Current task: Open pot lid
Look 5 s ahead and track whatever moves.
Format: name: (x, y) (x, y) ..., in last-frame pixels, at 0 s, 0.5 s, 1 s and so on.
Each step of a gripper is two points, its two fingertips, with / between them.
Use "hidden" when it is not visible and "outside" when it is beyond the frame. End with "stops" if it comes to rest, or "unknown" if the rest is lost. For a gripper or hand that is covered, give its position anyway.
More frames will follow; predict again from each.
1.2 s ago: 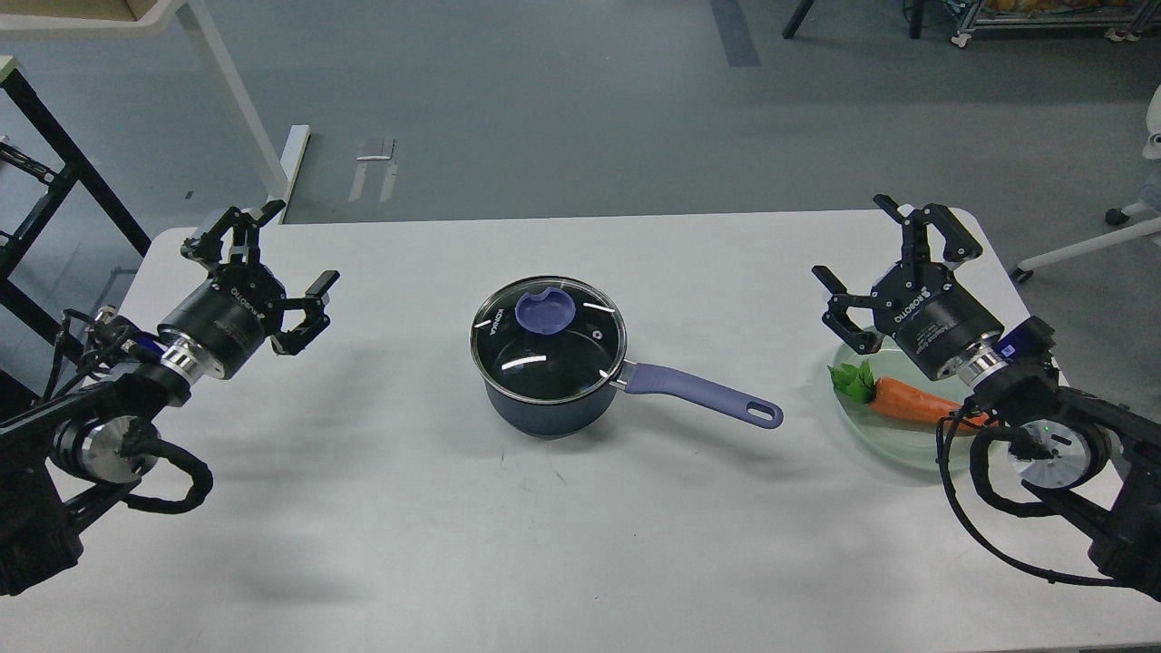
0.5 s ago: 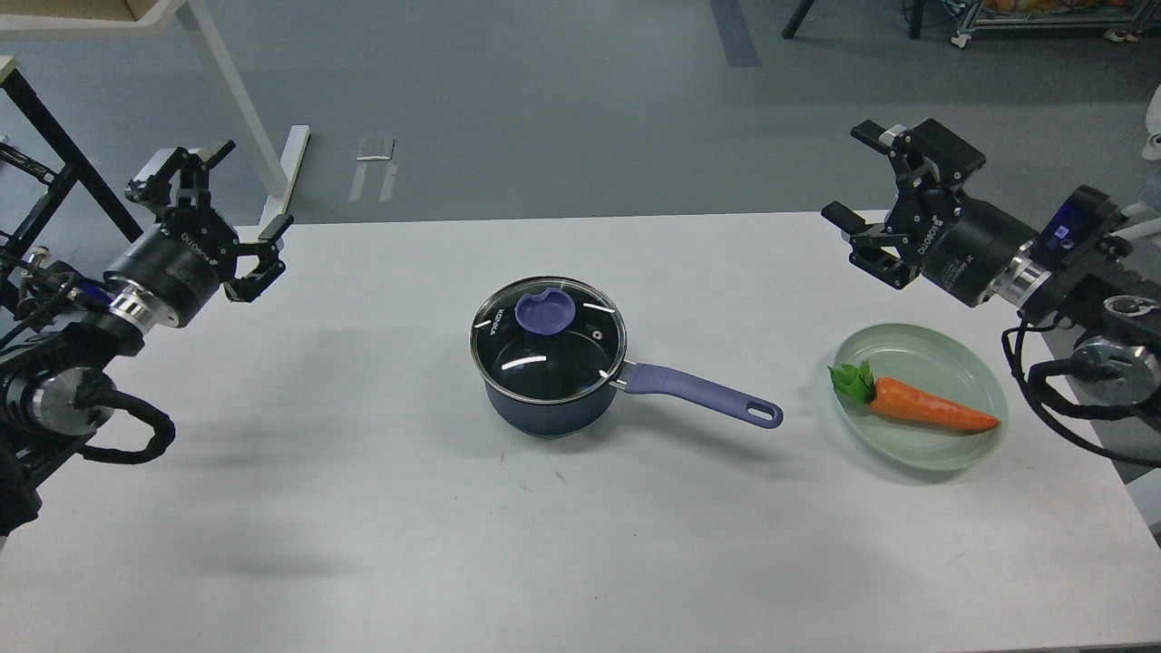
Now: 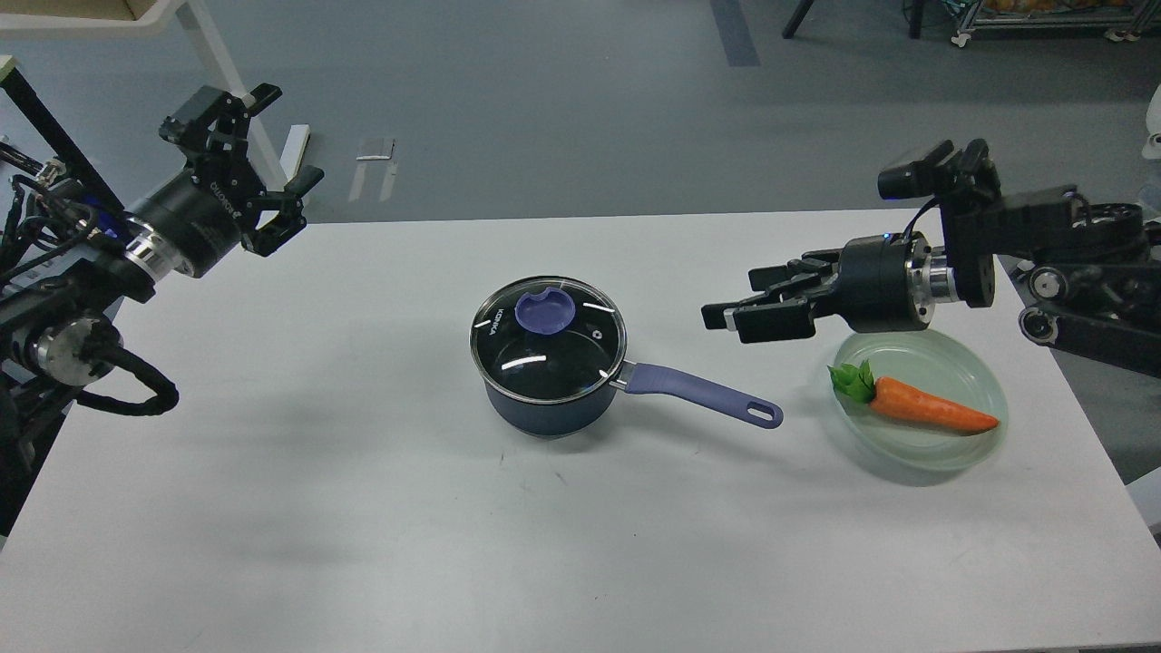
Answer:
glass lid with purple knob: (548, 339) (548, 339) (548, 339) (549, 339) (550, 340) (551, 341) (551, 342) (558, 325) (442, 337) (313, 374) (292, 416)
robot's left gripper: (268, 89)/(310, 164) (281, 88)/(320, 165) (317, 103)/(346, 177) (431, 145)/(420, 197) (606, 276)/(564, 222) (579, 320)/(540, 264) (566, 340)/(539, 301) (566, 320)/(552, 300) (443, 271)/(427, 248) (310, 377)/(290, 356) (304, 416)/(270, 385)
robot's right gripper: (707, 319)/(749, 286) (688, 422)/(714, 372) (690, 423)/(704, 393) (696, 418)/(705, 400) stops

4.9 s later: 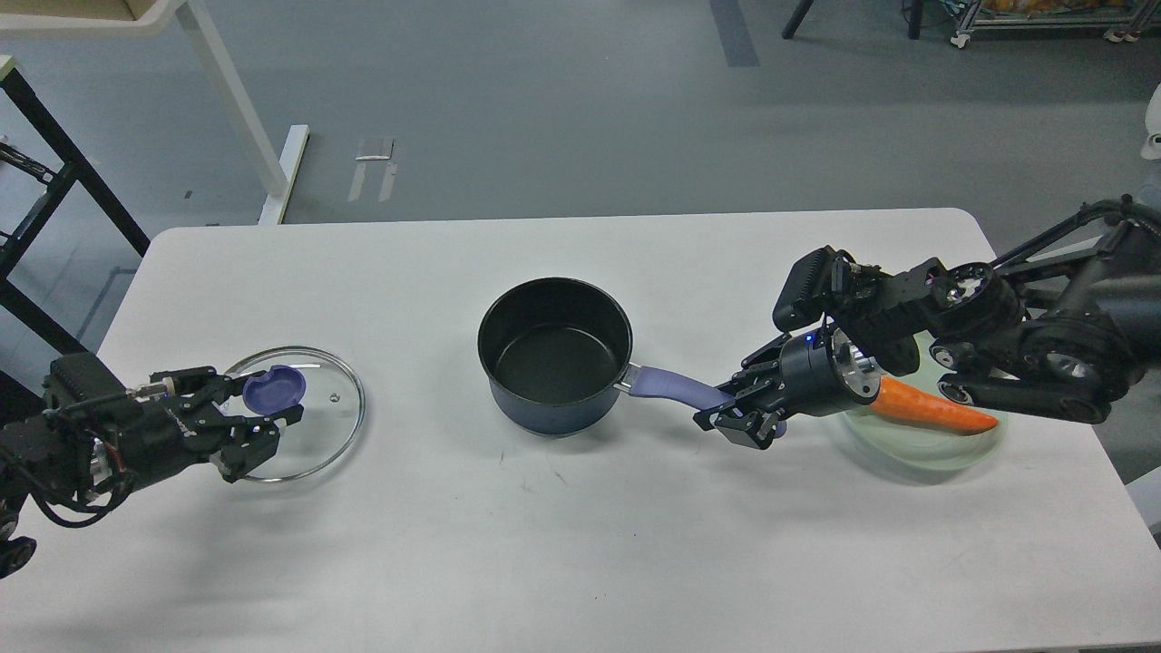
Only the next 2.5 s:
robot's left gripper: (295, 402)/(272, 380) (302, 421)/(255, 382) (290, 285)/(236, 280) (276, 168)/(248, 208) (254, 109)/(283, 182) (296, 174)/(347, 241)
robot's right gripper: (701, 423)/(710, 404) (701, 422)/(710, 403) (699, 434)/(721, 387) (695, 348)/(735, 310) (846, 69)/(835, 141) (849, 180)/(802, 254)

